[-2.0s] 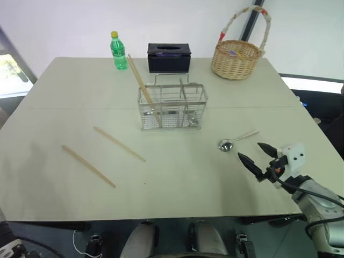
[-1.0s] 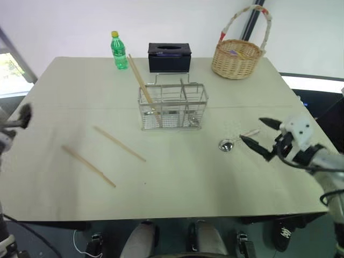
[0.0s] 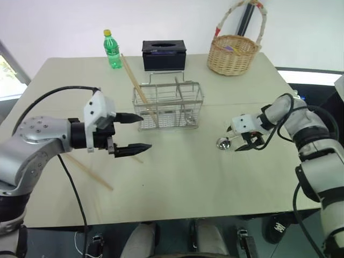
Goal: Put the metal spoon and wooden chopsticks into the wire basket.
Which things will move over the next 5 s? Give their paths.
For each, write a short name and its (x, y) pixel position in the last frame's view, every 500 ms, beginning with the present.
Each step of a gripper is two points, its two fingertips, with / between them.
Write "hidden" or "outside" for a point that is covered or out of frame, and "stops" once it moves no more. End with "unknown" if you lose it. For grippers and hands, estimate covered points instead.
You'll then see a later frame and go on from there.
metal spoon: (234, 139) (226, 128) (215, 114) (204, 81) (186, 74) (184, 94) (183, 99) (191, 99) (192, 99) (190, 99) (193, 99)
wooden chopstick: (86, 169) (86, 169) (86, 168) (85, 169) (84, 170) (86, 168) (85, 168) (91, 163) (92, 163) (51, 142) (97, 33)
wooden chopstick: (116, 146) (116, 145) (116, 145) (115, 146) (114, 146) (116, 145) (116, 145) (122, 142) (123, 142) (121, 142) (125, 142)
left gripper: (144, 119)/(152, 146) (142, 112)/(151, 138) (138, 102)/(149, 127) (134, 94)/(146, 119) (130, 87)/(144, 112) (99, 69)/(123, 81) (32, 132)/(53, 124) (56, 154)/(73, 142) (67, 147)/(70, 145) (25, 121)/(29, 119) outside
right gripper: (227, 131)/(234, 150) (221, 122)/(226, 135) (213, 111)/(214, 117) (202, 77)/(202, 82) (183, 65)/(183, 69) (208, 47)/(198, 64) (212, 89)/(210, 118) (204, 101)/(199, 128) (205, 99)/(198, 125) (213, 101)/(204, 124) (216, 111)/(204, 130)

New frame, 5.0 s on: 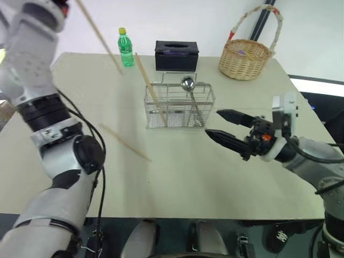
wooden chopstick: (97, 33) (142, 51) (147, 78) (149, 87) stops
wooden chopstick: (125, 142) (121, 142) (122, 142) (123, 142) (124, 142) (123, 142) (123, 142) (91, 125) (62, 95) (113, 23) (138, 52)
left gripper: outside (138, 4)/(142, 3) (134, 27)/(151, 27) (108, 54)/(131, 52) (51, 114)/(73, 108) (89, 130)/(105, 120) (99, 128)/(103, 126) (65, 107)/(68, 105) (32, 68)/(36, 66) outside (123, 0)/(127, 0)
right gripper: (216, 111)/(204, 130) (228, 109)/(213, 125) (230, 104)/(215, 119) (226, 109)/(213, 126) (217, 127)/(208, 150) (213, 130)/(204, 154) (212, 132)/(203, 155) (211, 129)/(202, 152) (211, 125)/(201, 148) (215, 126)/(205, 148) (219, 128)/(206, 149)

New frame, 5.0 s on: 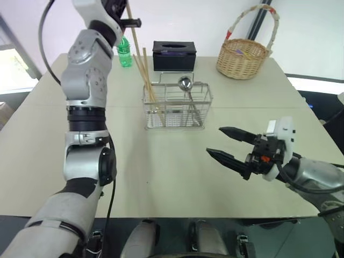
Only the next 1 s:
wooden chopstick: (138, 52) (139, 48) (141, 44)
left gripper: (123, 0)/(127, 0) (127, 0)/(132, 0) (132, 0)/(136, 0)

